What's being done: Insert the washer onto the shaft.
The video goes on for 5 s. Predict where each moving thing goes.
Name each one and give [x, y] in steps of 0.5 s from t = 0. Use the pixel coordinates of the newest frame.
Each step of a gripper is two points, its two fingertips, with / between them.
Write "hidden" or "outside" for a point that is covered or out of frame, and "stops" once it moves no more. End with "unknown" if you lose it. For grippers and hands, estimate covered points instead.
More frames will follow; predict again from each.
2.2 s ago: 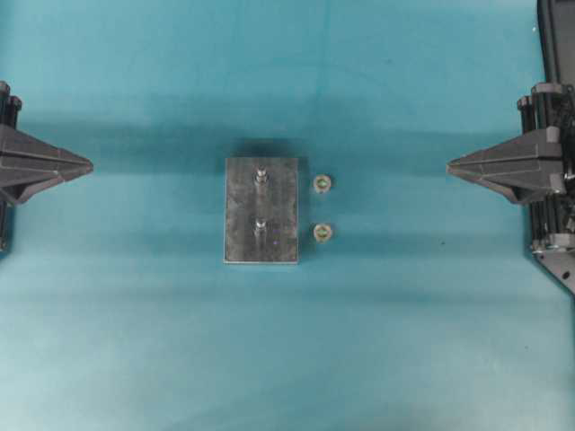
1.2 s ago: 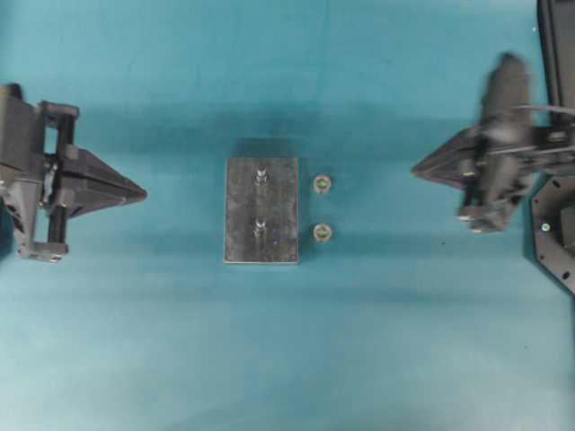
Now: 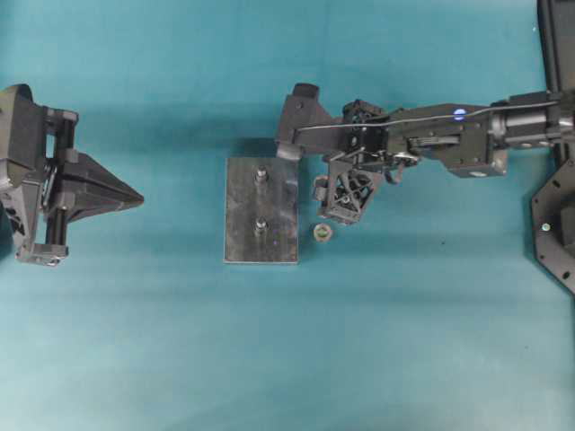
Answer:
robot's right gripper: [319, 194]/[329, 155] [317, 196]/[328, 157] [320, 198]/[331, 160] [318, 196]/[327, 163] [321, 192]/[326, 174] [317, 175]/[321, 156] [270, 169]/[275, 149] [262, 171]/[267, 151] [260, 173]/[264, 153] [261, 180]/[266, 160] [254, 194]/[265, 149]

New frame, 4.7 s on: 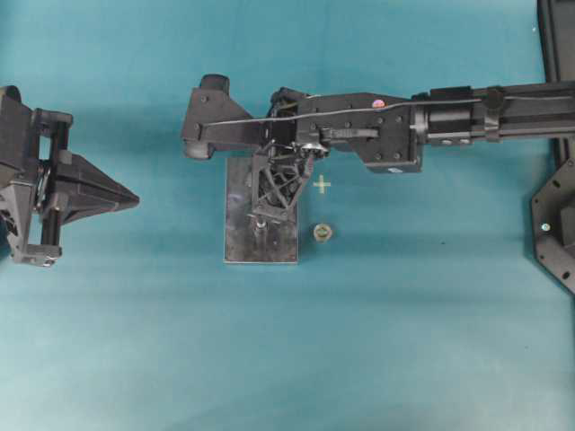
robot's right gripper: [261, 179]/[266, 160] [254, 194]/[266, 150] [257, 189]/[270, 147] [252, 209]/[264, 166] [287, 207]/[301, 164] [319, 252]/[329, 209] [321, 260]/[329, 218] [320, 258]/[328, 217] [319, 242]/[323, 224] [295, 236]/[299, 216] [259, 228]/[263, 208]

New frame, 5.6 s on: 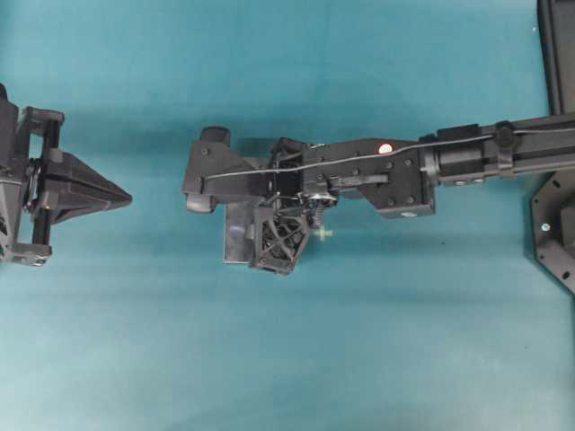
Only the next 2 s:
robot's right gripper: [261, 231]/[265, 212] [258, 232]/[262, 212] [253, 250]/[261, 208] [249, 232]/[258, 192] [253, 255]/[260, 214]

